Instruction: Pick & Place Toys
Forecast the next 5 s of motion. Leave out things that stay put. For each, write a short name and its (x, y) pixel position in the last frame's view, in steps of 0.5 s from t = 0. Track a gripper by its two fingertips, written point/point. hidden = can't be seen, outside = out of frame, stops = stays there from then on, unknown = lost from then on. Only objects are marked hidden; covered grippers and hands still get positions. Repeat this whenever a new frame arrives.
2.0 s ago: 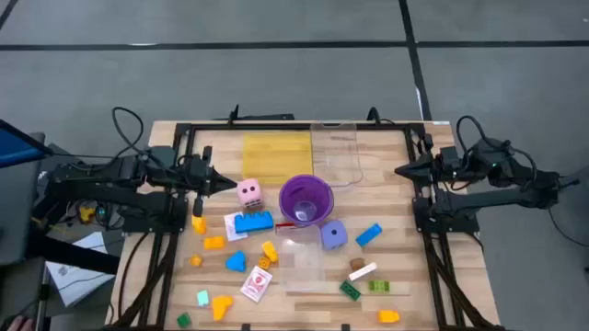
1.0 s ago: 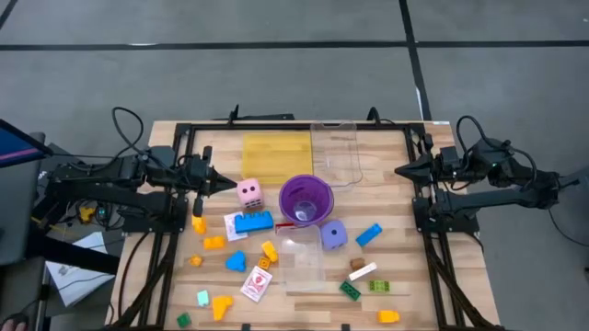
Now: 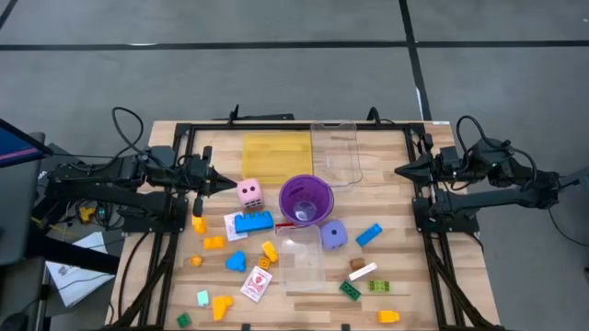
robot's left gripper: (238, 185)/(238, 185) (238, 185)/(238, 185) (239, 174)/(239, 174) (235, 167)/(235, 167) (234, 166)/(234, 169) (231, 144)/(234, 171) (218, 113)/(236, 136) (216, 109)/(236, 128) (207, 172)/(224, 184) (194, 198)/(211, 206) (189, 218)/(207, 221)
robot's right gripper: (393, 172)/(393, 172) (393, 172)/(393, 172) (396, 167)/(396, 167) (397, 165)/(397, 165) (402, 179)/(398, 171) (413, 179)/(407, 161) (413, 178)/(407, 161) (414, 178)/(408, 160) (413, 178)/(407, 161) (410, 181)/(404, 164) (410, 182)/(404, 164)

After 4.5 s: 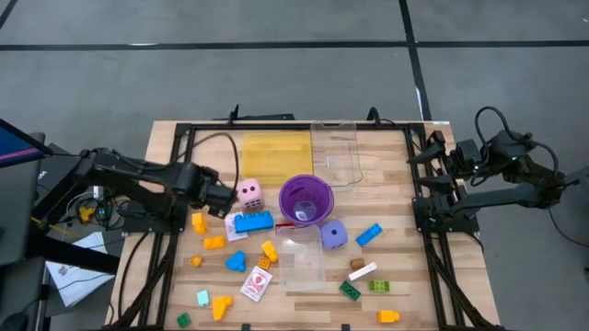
yellow stepped block: (199, 222) (199, 222) (199, 222) (199, 222) (205, 219) (211, 215) (221, 201) (250, 145) (263, 128) (265, 136) (261, 141)
robot's left gripper: (194, 198)/(211, 206) (189, 218)/(207, 221) (189, 221)/(207, 223) (191, 220)/(208, 222) (200, 221)/(209, 222) (202, 220)/(210, 221) (217, 201)/(224, 201) (247, 143)/(252, 146) (263, 116)/(269, 118) (257, 135)/(264, 137) (247, 138)/(254, 140)

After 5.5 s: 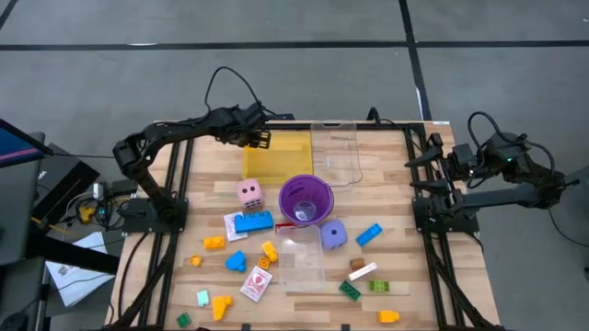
robot's left gripper: (245, 140)/(252, 141) (249, 144)/(256, 145) (249, 144)/(256, 146) (249, 142)/(258, 145) (253, 128)/(262, 131) (250, 135)/(255, 143) (242, 131)/(246, 140) (265, 138)/(268, 148) (284, 174)/(282, 187) (282, 191)/(279, 204) (282, 190)/(279, 203)
robot's right gripper: (408, 185)/(402, 167) (408, 185)/(402, 167) (408, 185)/(402, 167) (408, 185)/(402, 167) (408, 185)/(402, 167) (408, 184)/(403, 166) (406, 178)/(403, 161) (396, 185)/(393, 170) (384, 218)/(380, 204) (373, 253)/(367, 238) (360, 275)/(356, 260)

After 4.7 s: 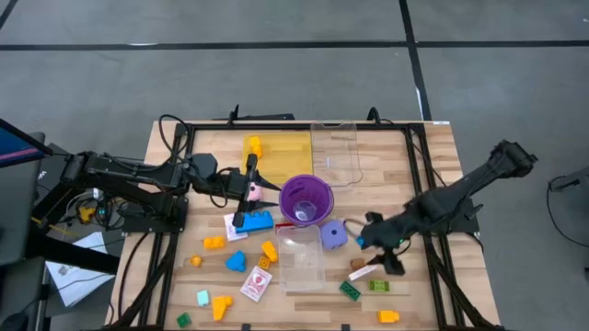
long white brick: (363, 271) (363, 271) (363, 271) (363, 271) (362, 270) (360, 268) (334, 240) (322, 241) (311, 240) (302, 241) (300, 244)
robot's right gripper: (366, 267)/(361, 252) (362, 274)/(359, 261) (363, 273)/(360, 262) (362, 278)/(359, 267) (362, 276)/(360, 267) (362, 269)/(361, 265) (343, 248)/(343, 243) (320, 242)/(319, 237) (306, 240)/(306, 236) (303, 247)/(303, 243) (301, 251)/(301, 246)

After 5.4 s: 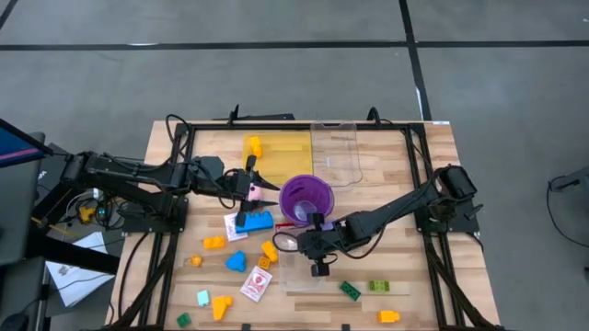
robot's right gripper: (302, 250)/(301, 245) (301, 249)/(300, 245) (301, 252)/(300, 243) (301, 251)/(299, 242) (322, 243)/(321, 234) (363, 243)/(364, 235) (379, 237)/(382, 229) (381, 226)/(385, 218) (383, 222)/(386, 213) stops

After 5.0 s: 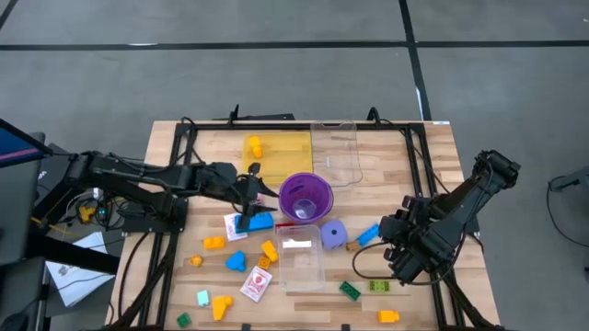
narrow yellow block: (270, 251) (270, 251) (270, 251) (270, 251) (270, 251) (270, 251) (270, 252) (270, 252) (266, 244) (259, 223) (257, 191)
robot's left gripper: (280, 198)/(278, 210) (278, 223)/(274, 234) (275, 242)/(267, 256) (276, 242)/(268, 257) (272, 242)/(264, 256) (271, 246)/(263, 260) (271, 246)/(264, 259) (270, 248)/(266, 255) (263, 244)/(259, 252) (256, 215)/(255, 224) (253, 174)/(255, 182)

